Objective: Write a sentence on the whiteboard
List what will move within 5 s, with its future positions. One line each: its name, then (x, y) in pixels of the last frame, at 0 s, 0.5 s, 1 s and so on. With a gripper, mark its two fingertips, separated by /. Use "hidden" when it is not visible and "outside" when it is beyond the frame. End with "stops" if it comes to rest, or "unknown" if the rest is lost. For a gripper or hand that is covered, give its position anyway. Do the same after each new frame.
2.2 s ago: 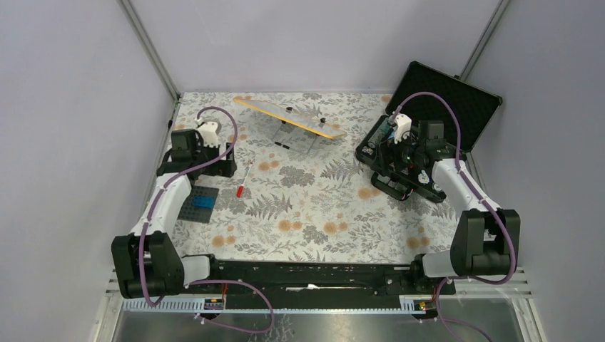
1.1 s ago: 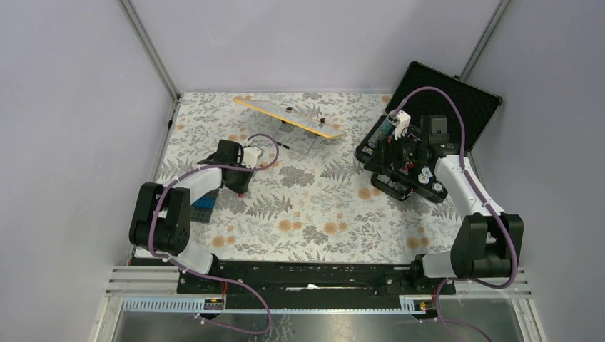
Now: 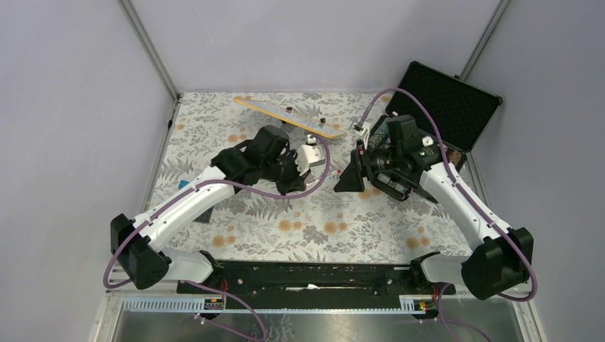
white marker: (324, 178) (327, 185) (327, 185) (325, 166) (322, 141) (330, 154) (332, 161) (333, 162) (348, 147) (371, 126) (387, 117)
red marker cap: (338, 172) hidden hidden hidden (332, 140) (319, 157) (316, 164) (318, 166) (312, 181) (304, 197) hidden
robot's left gripper: (305, 187)/(305, 188) (309, 191)/(310, 192) (310, 191)/(311, 192) (310, 191)/(310, 192) (295, 170)/(303, 197) (306, 132)/(318, 162) (311, 161)/(314, 178) (314, 171)/(314, 174) (300, 176)/(301, 178) (315, 212)/(315, 214) (350, 219)/(350, 221)
robot's right gripper: (334, 189)/(339, 178) (333, 184)/(336, 180) (332, 185)/(336, 179) (333, 182)/(333, 182) (361, 141)/(361, 140) (344, 154)/(344, 154) (344, 157)/(344, 157) (345, 159)/(345, 158) (359, 148)/(359, 148) (386, 129)/(386, 129) (403, 118)/(404, 118)

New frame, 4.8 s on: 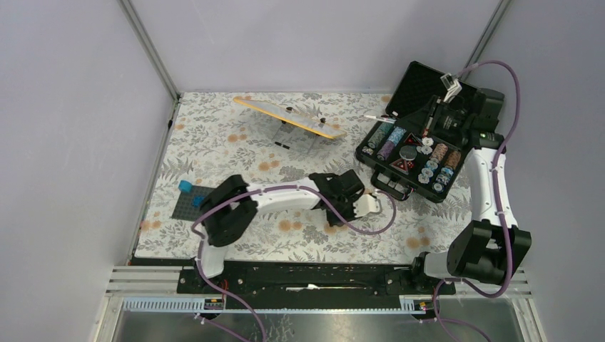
white marker: (384, 119) (393, 115) (387, 120) (369, 145) (346, 165) (341, 171) (336, 172) (334, 170) (386, 130) (394, 128) (397, 128)
robot's left gripper: (341, 222)/(341, 224) (354, 213)/(356, 223) (347, 203)/(352, 226) (320, 134)/(331, 164) (323, 165)/(326, 175) (328, 176)/(328, 178) (332, 177)/(332, 179) (330, 170)/(334, 185) (318, 114)/(331, 136) (331, 120)/(339, 137) (297, 182)/(296, 188)
robot's right gripper: (396, 122)/(396, 122) (404, 118)/(404, 118) (402, 121)/(402, 121) (361, 153)/(361, 152) (348, 165)/(348, 165) (341, 172)/(342, 170) (338, 172)/(339, 170) (338, 171)/(338, 171) (390, 127)/(391, 127) (396, 128)/(396, 129) (400, 127)/(401, 128)

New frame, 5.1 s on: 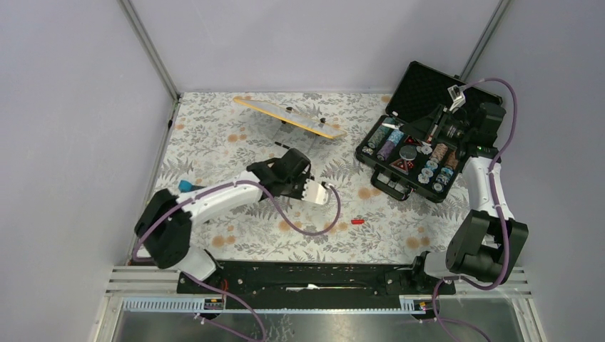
yellow-framed whiteboard: (288, 119) (288, 119) (288, 119) (288, 119) (288, 119) (288, 119) (281, 121) (264, 131) (259, 139) stops
robot's left gripper: (293, 180)/(292, 186) (290, 149)/(289, 151) (283, 144)/(282, 146) (267, 145)/(266, 147) (282, 137)/(281, 139) (283, 135)/(282, 136) (273, 140)/(272, 141) (256, 154)/(255, 155) (256, 171)/(254, 175) (299, 175)/(297, 187) (213, 92)/(223, 98)

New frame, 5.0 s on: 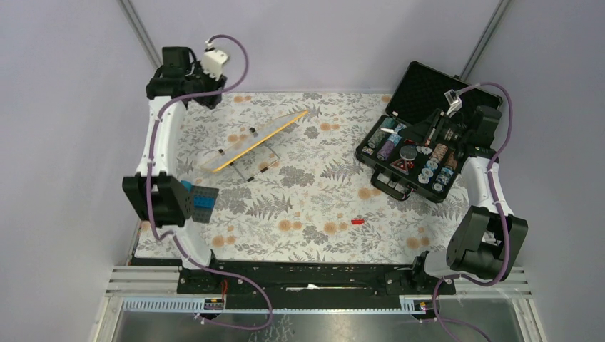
yellow-framed whiteboard: (255, 142) (255, 142) (256, 145) (256, 151) (259, 153) (259, 153) (259, 153) (262, 151) (270, 136) (269, 130) (281, 136)
robot's left gripper: (212, 92)/(222, 99) (207, 127)/(215, 132) (218, 149)/(225, 154) (225, 168)/(231, 173) (219, 147)/(227, 161) (227, 145)/(227, 162) (236, 147)/(235, 157) (235, 155)/(236, 158) (233, 162)/(235, 164) (240, 166)/(242, 167) (254, 176)/(256, 177)

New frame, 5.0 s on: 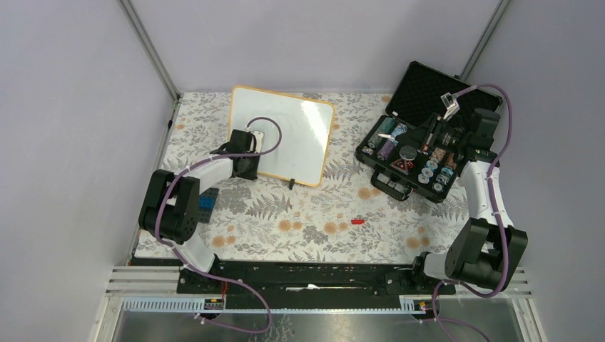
white marker: (393, 138) (393, 138) (393, 138) (393, 138) (392, 140) (389, 143) (388, 144) (388, 144) (388, 144) (387, 143) (368, 143)
yellow-framed whiteboard: (281, 135) (289, 143) (292, 143) (295, 144) (297, 144) (297, 144) (297, 144) (296, 145) (293, 157) (293, 171) (293, 171)
robot's left gripper: (253, 175)/(255, 176) (261, 183)/(264, 183) (271, 191)/(282, 194) (289, 197)/(302, 204) (292, 196)/(305, 209) (304, 192)/(301, 209) (306, 194)/(296, 205) (298, 196)/(294, 199) (297, 215)/(294, 217) (306, 222)/(284, 239) (291, 142)/(299, 171)
robot's right gripper: (396, 137)/(396, 137) (396, 137)/(396, 137) (396, 137)/(396, 137) (396, 138)/(396, 138) (393, 142)/(394, 142) (389, 142)/(389, 142) (389, 142)/(389, 142) (389, 142)/(389, 142) (389, 142)/(389, 142) (389, 143)/(390, 143) (374, 137)/(374, 137)

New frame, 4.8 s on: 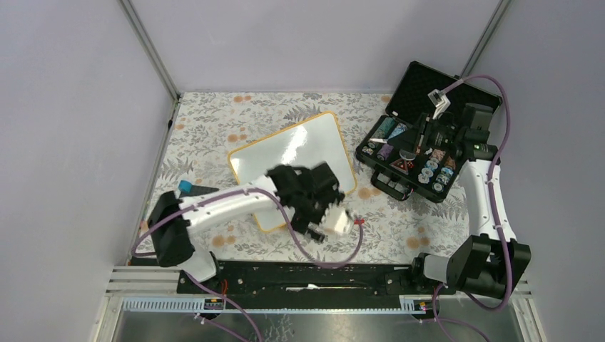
white marker: (386, 142) (348, 144) (301, 158) (286, 165) (271, 167) (265, 164) (258, 161) (254, 162) (251, 163) (249, 164) (257, 159)
robot's left gripper: (321, 202)/(307, 229) (229, 124)/(254, 139) (201, 152)/(222, 151) (223, 164)/(240, 166) (237, 164)/(245, 166) (232, 161)/(241, 163) (228, 158)/(234, 159) stops
robot's right gripper: (388, 141)/(389, 140) (352, 141)/(352, 140) (302, 155)/(302, 153) (288, 165)/(289, 163) (272, 166)/(273, 164) (267, 163)/(268, 162) (259, 161)/(260, 159) (255, 163)/(255, 162) (250, 162)/(251, 160) (251, 163)/(251, 161) (259, 157)/(260, 155)

